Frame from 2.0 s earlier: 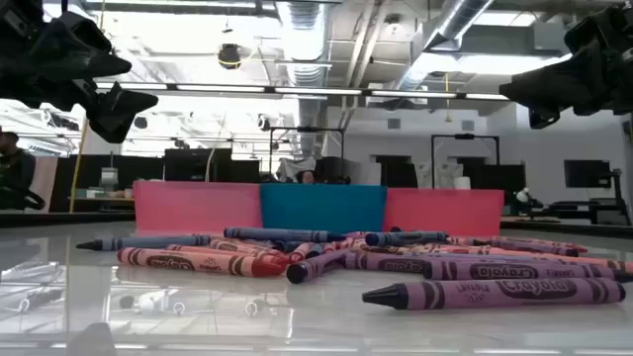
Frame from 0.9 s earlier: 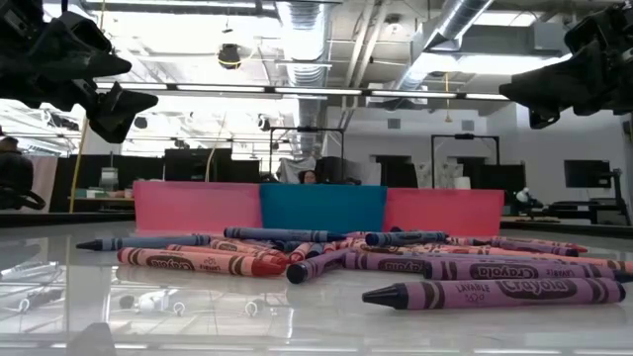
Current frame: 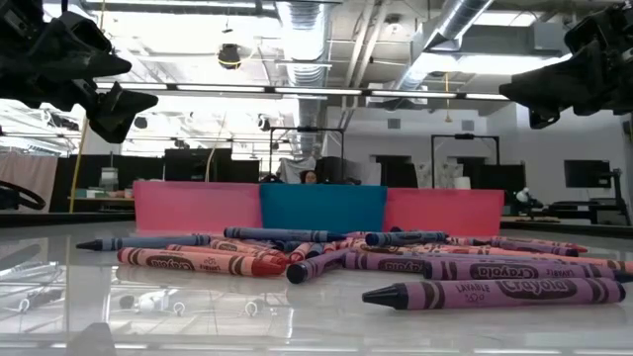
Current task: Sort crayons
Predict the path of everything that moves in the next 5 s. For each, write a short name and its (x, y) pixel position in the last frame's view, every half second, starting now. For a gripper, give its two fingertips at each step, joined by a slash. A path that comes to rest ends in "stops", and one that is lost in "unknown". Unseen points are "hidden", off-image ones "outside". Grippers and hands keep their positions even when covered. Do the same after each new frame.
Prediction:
robot's left gripper: (152, 104)/(129, 74) (152, 104)/(129, 74) (152, 104)/(129, 74) (152, 104)/(129, 74) (152, 104)/(129, 74) (152, 104)/(129, 74) (152, 104)/(129, 74) (162, 103)/(147, 79) (166, 83)/(153, 54) stops
robot's right gripper: (505, 95)/(494, 104) (505, 95)/(494, 104) (505, 95)/(494, 104) (505, 95)/(494, 104) (505, 95)/(494, 104) (505, 95)/(494, 104) (502, 81)/(493, 95) (499, 34)/(491, 54) (464, 51)/(464, 65) (514, 175)/(523, 179) (544, 239)/(555, 239)

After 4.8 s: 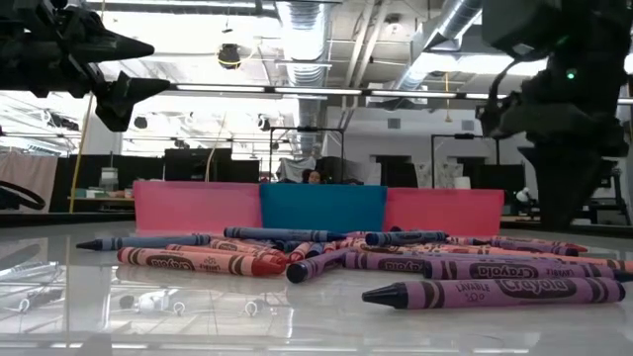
red crayon: (539, 243) (534, 243) (528, 243) (534, 243) (491, 213) (435, 175) (408, 155) (422, 162) (423, 178) hidden hidden
robot's left gripper: (166, 87)/(152, 57) (165, 88)/(151, 58) (164, 98)/(152, 69) (163, 107)/(152, 77) stops
robot's right gripper: (553, 231)/(564, 230) (528, 235)/(542, 237) (501, 253)/(516, 252) (514, 266)/(520, 266) (495, 239)/(495, 238) (393, 160)/(393, 160) (419, 159)/(419, 159) (415, 161)/(415, 161) (420, 178)/(420, 178) (419, 191)/(421, 190) (409, 191)/(415, 189)

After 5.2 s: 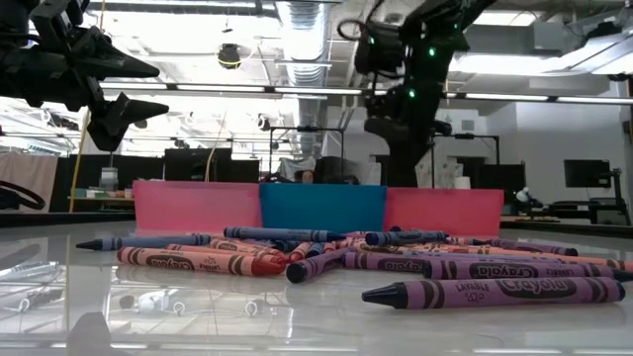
purple crayon: (528, 247) (528, 247) (528, 247) (528, 247) (531, 248) (535, 248) (541, 248) (487, 216) (379, 171) (330, 171) hidden
robot's right gripper: (394, 179)/(399, 178) (451, 167)/(457, 168) (501, 145)/(511, 147) (512, 199)/(522, 201) (518, 225)/(528, 226) (520, 248)/(531, 248) (541, 280)/(544, 280) (477, 215)/(478, 215) (373, 168)/(373, 168) (335, 170)/(336, 170) (329, 206)/(330, 206)

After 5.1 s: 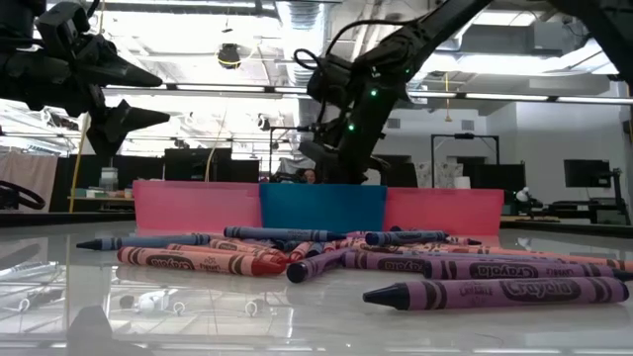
pink crayon: (382, 235) (382, 235) (382, 235) (382, 235) (382, 235) (382, 235) (382, 235) (384, 235) (392, 235) (398, 235) (360, 199)
robot's right gripper: (329, 206)/(330, 206) (327, 206)/(334, 206) (291, 140)/(298, 148) (398, 178)/(401, 184) (394, 185)/(396, 184) (376, 186)/(380, 186) (383, 217)/(387, 215) (387, 234)/(391, 232) (393, 238)/(397, 236) (400, 237)/(400, 237) (362, 199)/(362, 199)

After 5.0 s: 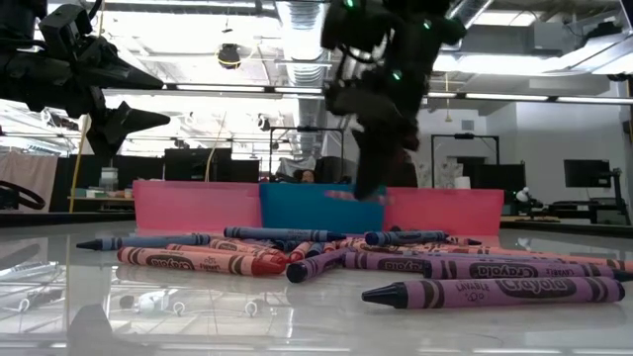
pink crayon: (357, 197) (268, 117) (243, 117) (222, 161) hidden hidden hidden hidden hidden hidden hidden
robot's left gripper: (165, 122)/(160, 92) (165, 122)/(160, 92) (166, 123)/(163, 94) (166, 129)/(164, 101) stops
robot's right gripper: (357, 194)/(357, 194) (266, 111)/(267, 111) (243, 113)/(243, 113) (222, 160)/(222, 160) (225, 190)/(230, 189) (243, 147)/(250, 148) (286, 88)/(290, 93) (192, 70)/(194, 74) (149, 141)/(151, 145) (168, 213)/(166, 212) (188, 231)/(185, 229)

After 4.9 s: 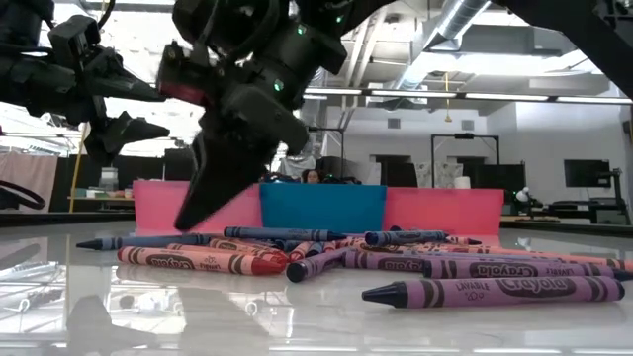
blue crayon: (145, 242) (147, 242) (150, 241) (207, 193) (264, 149) (325, 130) (367, 125) hidden hidden hidden hidden
robot's left gripper: (165, 134)/(163, 104) (165, 134)/(163, 105) (165, 134)/(163, 105) (165, 134)/(163, 105) (165, 134)/(163, 105) (164, 138)/(160, 109) (164, 140)/(160, 110) (164, 140)/(161, 110) (164, 140)/(161, 111) (161, 140)/(155, 109) (159, 149)/(151, 122)
robot's right gripper: (183, 225)/(181, 223) (207, 251)/(205, 248) (208, 249)/(208, 249) (243, 183)/(242, 183) (305, 145)/(305, 145) (351, 119)/(351, 119) (389, 129)/(389, 129) (419, 175)/(420, 175) (416, 189)/(417, 188) (412, 185)/(414, 183) (391, 109)/(393, 109)

